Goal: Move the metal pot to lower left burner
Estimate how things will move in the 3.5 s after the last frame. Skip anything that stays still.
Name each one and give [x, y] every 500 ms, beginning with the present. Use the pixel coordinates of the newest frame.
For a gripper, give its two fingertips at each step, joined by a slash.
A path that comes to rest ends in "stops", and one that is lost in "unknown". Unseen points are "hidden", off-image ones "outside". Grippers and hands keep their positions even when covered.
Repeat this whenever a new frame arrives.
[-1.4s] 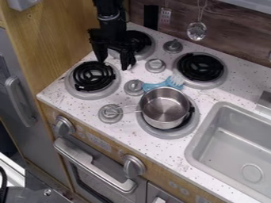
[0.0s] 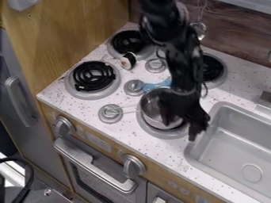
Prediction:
metal pot with wire handle: [163, 108] [165, 121] [164, 122] [156, 96] [134, 58] [114, 58] [100, 62] [93, 67]
black robot gripper: [167, 125]/[191, 141] [176, 132]/[189, 140] [181, 133]/[187, 137] [174, 108]/[179, 111] [153, 64]/[158, 66] [132, 64]/[136, 66] [118, 66]/[122, 68] [107, 71]/[116, 74]

